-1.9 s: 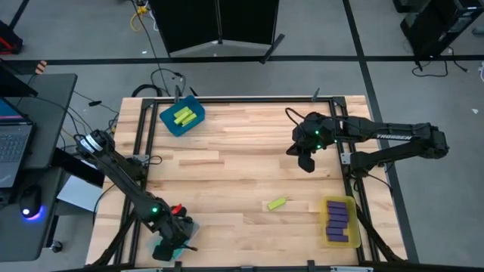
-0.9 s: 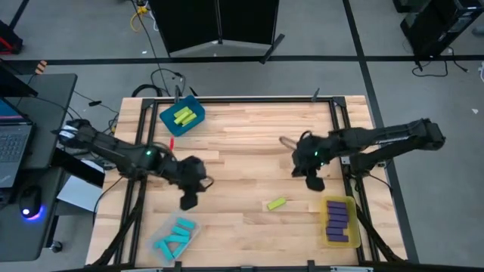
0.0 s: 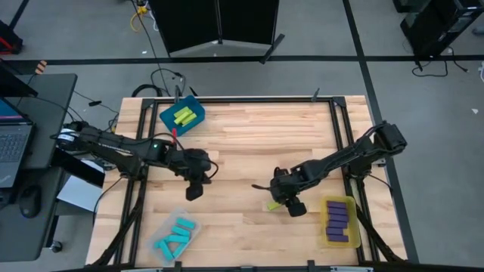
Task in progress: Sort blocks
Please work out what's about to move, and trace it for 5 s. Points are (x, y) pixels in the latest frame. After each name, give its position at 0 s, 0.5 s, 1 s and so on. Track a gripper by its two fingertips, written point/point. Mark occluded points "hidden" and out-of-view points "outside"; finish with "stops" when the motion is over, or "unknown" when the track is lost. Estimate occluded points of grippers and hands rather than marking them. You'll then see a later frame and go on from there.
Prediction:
lime green block: (277, 203) (277, 204) (275, 197) (260, 155) (257, 131) (257, 128) (256, 128) (244, 122) (212, 112) (183, 116) (182, 118)
robot's left gripper: (211, 182)/(211, 182) (207, 184)/(207, 185) (214, 175)/(214, 176) (238, 133)/(238, 133) (251, 129)/(250, 136) (257, 122)/(256, 131) (264, 124)/(263, 130) (255, 111)/(254, 117) (217, 106)/(218, 110) (191, 112)/(193, 116) (189, 114)/(191, 117)
robot's right gripper: (284, 205)/(280, 196) (284, 207)/(280, 198) (282, 201)/(280, 196) (264, 164)/(264, 159) (258, 141)/(258, 136) (258, 140)/(258, 135) (258, 139)/(258, 135) (257, 138)/(259, 127) (258, 137)/(259, 135) stops

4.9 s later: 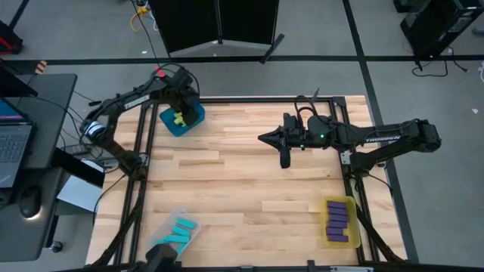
robot's left gripper: (190, 113)/(193, 116) (190, 115)/(192, 118) (189, 116)/(192, 120) (199, 109)/(202, 115) (223, 106)/(223, 106) (238, 110)/(238, 110) (240, 108)/(240, 108) (241, 106)/(241, 106) (236, 113)/(236, 113) (211, 127)/(211, 127) (193, 145)/(193, 145)
robot's right gripper: (259, 138)/(259, 138) (259, 139)/(259, 139) (259, 139)/(259, 138) (259, 137)/(259, 135) (259, 133)/(259, 133) (266, 139)/(266, 139) (288, 147)/(288, 147) (296, 151)/(296, 151) (302, 151)/(302, 151) stops

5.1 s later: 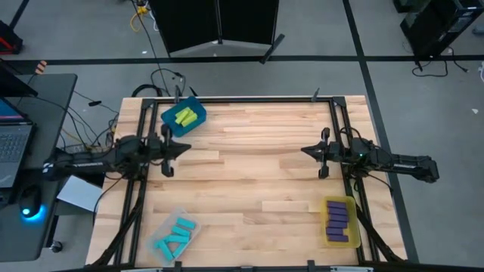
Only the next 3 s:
robot's right gripper: (301, 150)/(301, 149) (299, 146)/(300, 145) (299, 142)/(299, 140) stops

